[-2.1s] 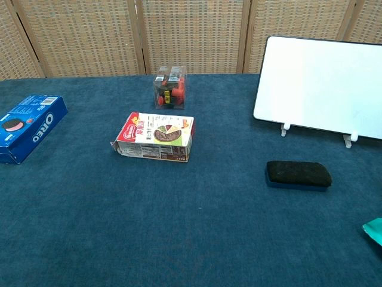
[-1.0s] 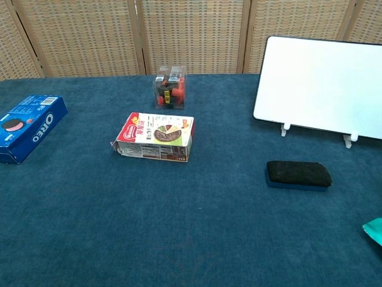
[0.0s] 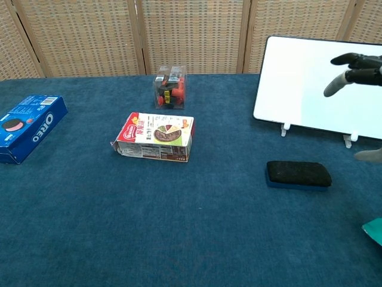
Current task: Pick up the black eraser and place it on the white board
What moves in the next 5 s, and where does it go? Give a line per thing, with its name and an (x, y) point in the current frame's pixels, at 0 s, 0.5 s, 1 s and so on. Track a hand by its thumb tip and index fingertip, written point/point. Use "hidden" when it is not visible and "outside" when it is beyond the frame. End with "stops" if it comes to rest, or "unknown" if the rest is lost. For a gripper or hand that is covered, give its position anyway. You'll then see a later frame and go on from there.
five-fingered robot hand: (355, 156)/(326, 94) (298, 173)/(278, 126) (297, 173)/(279, 130) (295, 180)/(281, 139) (295, 185)/(282, 147) (296, 185)/(285, 149) (299, 185)/(288, 151) (302, 186)/(292, 155) (304, 187)/(295, 158) (305, 186)/(298, 162) (307, 186)/(303, 163)

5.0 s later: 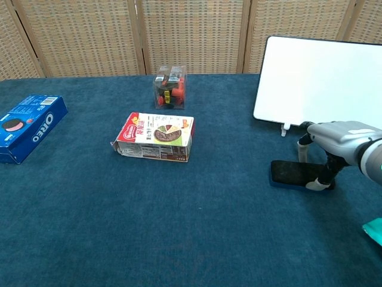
black eraser with blue base: (303, 175) (304, 171) (305, 140) (303, 74) (310, 37) (319, 45) (327, 57) (332, 63) (334, 68) (335, 71) (335, 73)
five-fingered robot hand: (307, 186)/(303, 163) (308, 181)/(304, 158) (310, 150)/(306, 126) (307, 85)/(309, 60) (313, 48)/(320, 23) (320, 55)/(329, 33) (327, 67)/(336, 46) (332, 72)/(341, 52) (333, 76)/(342, 58) (334, 79)/(343, 61) (335, 82)/(344, 63)

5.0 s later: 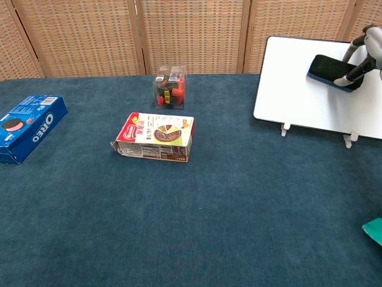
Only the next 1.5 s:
five-fingered robot hand: (335, 82)/(344, 63) (334, 80)/(345, 55) (336, 73)/(350, 37) outside

